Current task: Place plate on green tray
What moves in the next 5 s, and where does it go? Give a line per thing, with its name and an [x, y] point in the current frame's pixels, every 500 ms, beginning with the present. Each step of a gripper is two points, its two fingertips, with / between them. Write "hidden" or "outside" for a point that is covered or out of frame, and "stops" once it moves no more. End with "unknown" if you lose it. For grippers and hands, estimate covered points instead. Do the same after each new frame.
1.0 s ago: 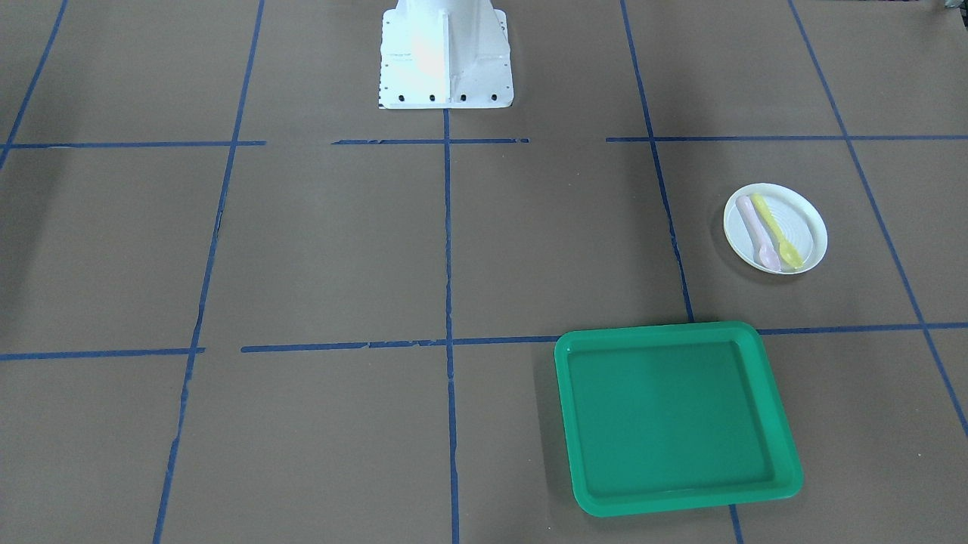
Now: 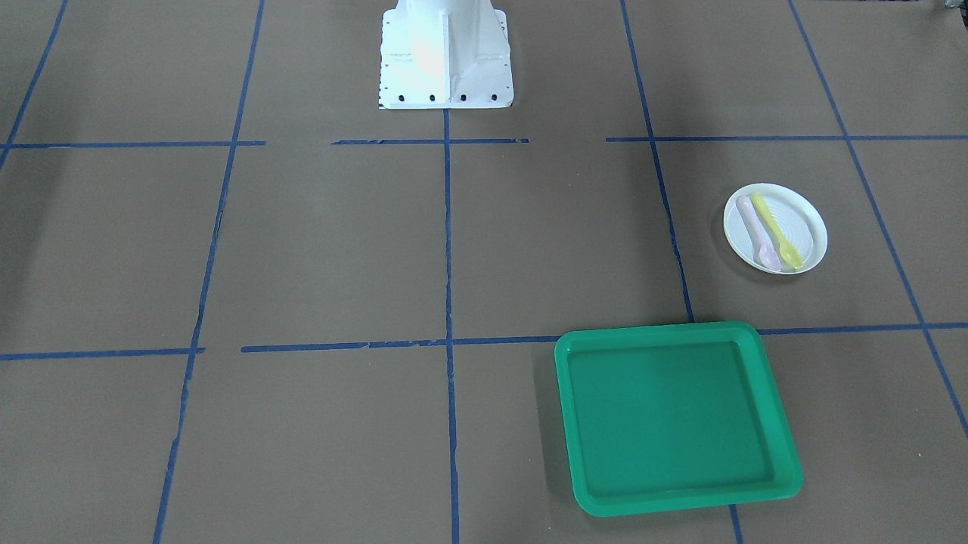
white plate: [774, 228] [774, 228] [774, 228] [774, 228] [772, 228] [769, 227] [766, 224] [770, 244] [774, 264] [770, 307] [740, 361]
yellow plastic spoon: [777, 233] [777, 233] [777, 233] [777, 233] [775, 232] [773, 231] [770, 230] [775, 249] [780, 269] [776, 312] [746, 365]
pink plastic spoon: [759, 234] [759, 234] [759, 234] [759, 234] [757, 233] [754, 232] [749, 230] [751, 249] [752, 269] [747, 312] [718, 367]
robot's left gripper: outside outside/[923, 186] [887, 213]/[843, 212] [856, 221]/[813, 222] [845, 222]/[803, 222] [825, 223]/[801, 222] [804, 213]/[802, 213] [814, 198]/[813, 197] [830, 224]/[829, 224] [817, 321]/[816, 321] [765, 377]/[763, 377]

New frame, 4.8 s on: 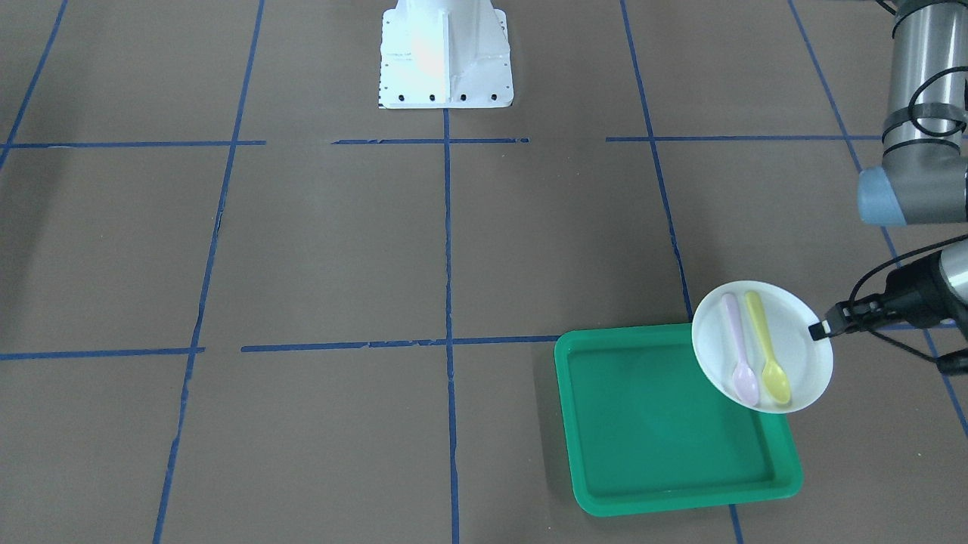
white plate: [762, 346] [709, 382] [673, 406] [669, 409] stops
yellow plastic spoon: [768, 351] [713, 385] [676, 409] [671, 412] stops
pink plastic spoon: [740, 352] [687, 388] [652, 412] [648, 413] stops
robot's left gripper: [792, 368]/[791, 368] [736, 383]/[735, 384] [727, 387]/[725, 388] [752, 393]/[725, 400] [857, 353]/[811, 363] outside/[942, 289] outside outside outside outside outside

